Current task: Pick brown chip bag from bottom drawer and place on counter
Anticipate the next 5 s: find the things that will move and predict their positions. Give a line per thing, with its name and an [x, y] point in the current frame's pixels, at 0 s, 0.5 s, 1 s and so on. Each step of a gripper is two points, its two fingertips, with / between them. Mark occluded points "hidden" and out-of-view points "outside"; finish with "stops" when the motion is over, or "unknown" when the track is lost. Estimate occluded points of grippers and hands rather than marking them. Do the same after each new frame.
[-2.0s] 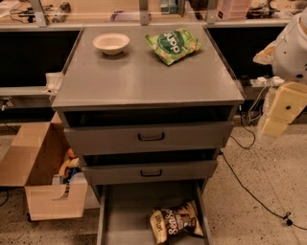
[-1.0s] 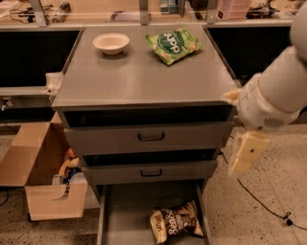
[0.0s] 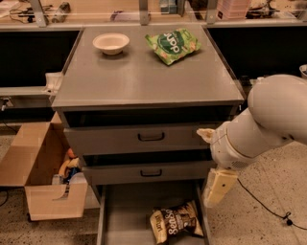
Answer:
robot gripper with yellow fingers: [197, 131]/[208, 206] [192, 147]/[204, 215] [188, 163]/[201, 225] [184, 176]/[198, 233] [183, 179]/[196, 234] [180, 181]/[194, 234] [175, 187]/[190, 236] [173, 191]/[186, 236] [174, 191]/[186, 236] [173, 195]/[185, 237] [174, 200]/[185, 240]

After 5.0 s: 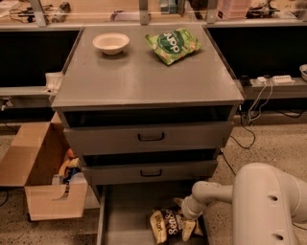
brown chip bag: [176, 222] [176, 222] [176, 222] [176, 222] [176, 223] [176, 222] [175, 215] [176, 218] [174, 214] [171, 208] [168, 203]
robot gripper with yellow fingers: [174, 200]/[185, 240] [175, 200]/[185, 240] [177, 201]/[184, 240] [177, 203]/[183, 237] [177, 209]/[182, 231] [177, 212]/[181, 223] [177, 207]/[180, 215] [177, 209]/[180, 218] [176, 203]/[179, 212] [174, 196]/[177, 204] [172, 189]/[176, 198]

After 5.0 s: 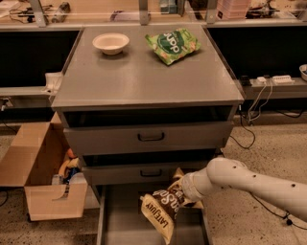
brown chip bag: [168, 203] [150, 195] [123, 184] [122, 176] [118, 153] [122, 127] [126, 100] [136, 73] [154, 58] [169, 48] [179, 47]
robot gripper with yellow fingers: [172, 189]/[176, 198] [152, 179]/[156, 187] [122, 166]/[126, 173] [121, 157]/[126, 164] [120, 132]/[124, 140] [124, 106]/[128, 114] [127, 81]/[131, 89] [137, 54]/[141, 61] [157, 41]/[160, 49] [173, 33]/[176, 41] [184, 34]/[186, 43]

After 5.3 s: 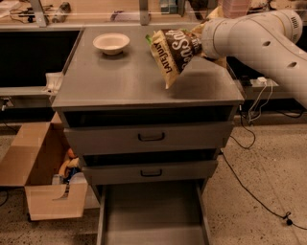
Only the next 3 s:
brown chip bag: [186, 46] [190, 49] [192, 50] [192, 52] [198, 56] stops
robot gripper with yellow fingers: [191, 35]/[193, 44] [195, 37]/[197, 46] [197, 38]/[199, 47] [196, 39]/[198, 49] [201, 9]/[200, 73] [200, 7]/[199, 72] [203, 0]/[196, 65]

